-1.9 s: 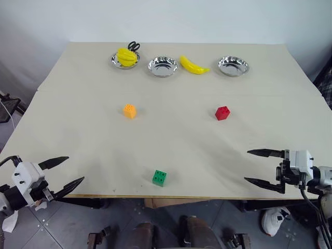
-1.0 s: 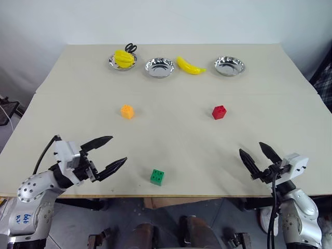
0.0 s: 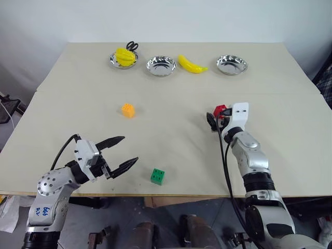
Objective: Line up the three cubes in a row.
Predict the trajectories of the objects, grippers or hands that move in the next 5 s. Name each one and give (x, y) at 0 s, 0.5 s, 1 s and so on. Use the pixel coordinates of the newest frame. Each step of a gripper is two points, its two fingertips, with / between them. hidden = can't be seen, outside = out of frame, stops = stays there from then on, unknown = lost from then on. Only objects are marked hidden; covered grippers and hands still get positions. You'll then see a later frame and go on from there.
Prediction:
red cube block: (220, 112) (213, 112) (214, 133) (208, 144) (213, 149) (221, 154) (223, 151) (224, 151) stops
left gripper: (125, 137)/(139, 157) (126, 139)/(140, 159) (131, 138)/(143, 161) (132, 140)/(143, 163) (131, 140)/(141, 163) (133, 140)/(142, 163) (133, 140)/(142, 163) (132, 140)/(141, 163) (109, 152)/(120, 173) (118, 165)/(124, 191) (160, 159)/(161, 184)
right gripper: (224, 109)/(207, 113) (218, 107)/(208, 111) (214, 126)/(212, 135) (205, 137)/(206, 148) (211, 141)/(212, 152) (218, 146)/(219, 158) (220, 143)/(221, 154) (224, 138)/(226, 158) (241, 144)/(243, 170) (252, 150)/(254, 177) (251, 154)/(254, 182)

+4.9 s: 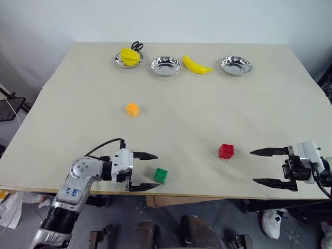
green cube block: (160, 176) (162, 175) (178, 154) (194, 141) (203, 148) (201, 148) stops
left gripper: (158, 158)/(160, 185) (168, 163)/(165, 181) (182, 145)/(181, 159) (197, 134)/(198, 144) (206, 141)/(207, 153) (200, 133)/(200, 155) (164, 128)/(171, 145) (128, 123)/(142, 136) (106, 113)/(124, 122) (126, 103)/(139, 110) (136, 108)/(145, 116)
right gripper: (250, 153)/(253, 179) (255, 162)/(258, 190) (254, 164)/(250, 189) (254, 165)/(245, 188) (255, 167)/(246, 191) (254, 164)/(245, 188) (253, 154)/(242, 176) (251, 143)/(239, 164) (249, 134)/(236, 154) (246, 134)/(232, 154) (246, 137)/(233, 157)

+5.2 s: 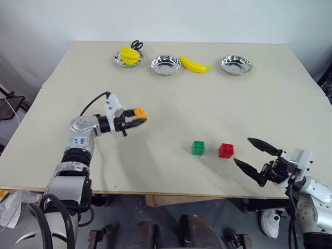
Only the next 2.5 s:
orange cube block: (141, 114) (159, 144) (167, 142) (172, 143) stops
left gripper: (140, 110)/(147, 119) (161, 138)/(163, 151) (169, 137)/(171, 149) (173, 137)/(175, 150) (175, 135)/(173, 155) (121, 130)/(123, 153)
right gripper: (247, 138)/(233, 158) (263, 155)/(255, 179) (259, 156)/(251, 180) (256, 156)/(247, 180) (251, 155)/(243, 178) (258, 150)/(250, 174)

